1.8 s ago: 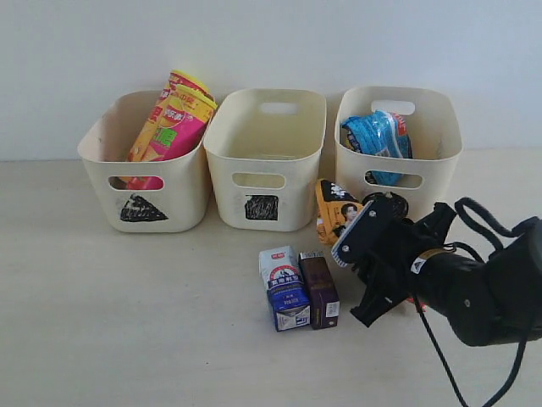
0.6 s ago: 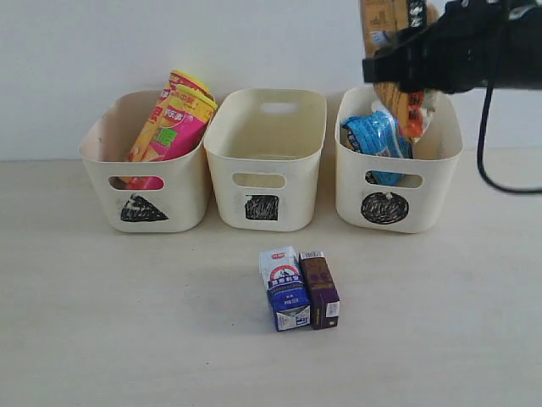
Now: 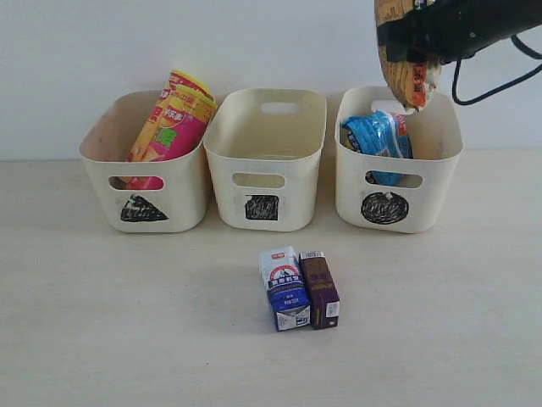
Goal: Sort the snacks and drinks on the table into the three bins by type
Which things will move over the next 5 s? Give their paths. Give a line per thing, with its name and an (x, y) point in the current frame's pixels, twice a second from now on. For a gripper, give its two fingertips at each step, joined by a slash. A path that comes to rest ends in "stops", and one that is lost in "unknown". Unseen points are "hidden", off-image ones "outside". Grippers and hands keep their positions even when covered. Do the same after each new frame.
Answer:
orange snack bag: (407, 36) (413, 113) (419, 156) (423, 153) (423, 153) (423, 153) (423, 153) hidden hidden (423, 153) (423, 153)
dark purple drink carton: (319, 289) (319, 289) (319, 289) (319, 289) (319, 289) (319, 289) (319, 289) (321, 290) (326, 283) (326, 247) (300, 135)
robot's right gripper: (387, 53)/(415, 51) (398, 103)/(423, 105) (392, 86)/(438, 87) (418, 91)/(419, 91) (357, 157)/(357, 157) (310, 221)/(310, 221) (289, 276)/(332, 254) (305, 293)/(341, 273) (317, 300)/(332, 291) (321, 258)/(337, 248) (282, 132)/(300, 124)

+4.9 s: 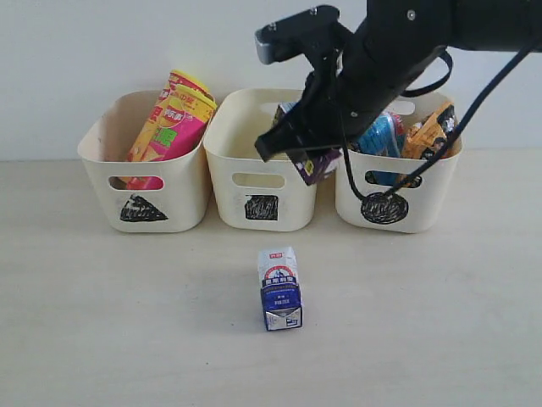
dark purple drink carton: (305, 144) (278, 99) (271, 103) (264, 137) (250, 154) stops
blue and white milk carton: (280, 288) (280, 288) (280, 288) (280, 288) (280, 288) (280, 288) (280, 288) (280, 288) (280, 288) (280, 274) (279, 249)
robot's right gripper: (294, 152)/(312, 143) (249, 96)/(266, 89) (266, 109)/(281, 103) (251, 126)/(290, 113) (267, 119)/(303, 107) (328, 121)/(328, 121) (290, 213)/(290, 213) (244, 262)/(306, 236) (246, 295)/(307, 269) (264, 294)/(291, 281) (259, 242)/(287, 228)

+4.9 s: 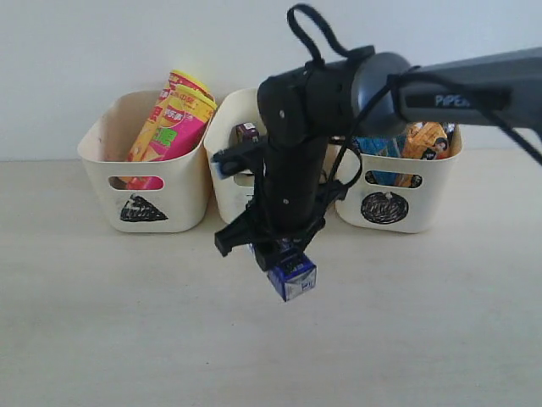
blue and white milk carton: (280, 263) (276, 193) (271, 122) (268, 106) (274, 159) (285, 167) stops
robot's right gripper: (263, 266)/(290, 252) (229, 141)/(257, 129) (249, 87)/(275, 78) (252, 109)/(276, 100) (248, 117)/(287, 102) (301, 116)/(302, 116) (411, 155)/(412, 154) outside outside outside outside

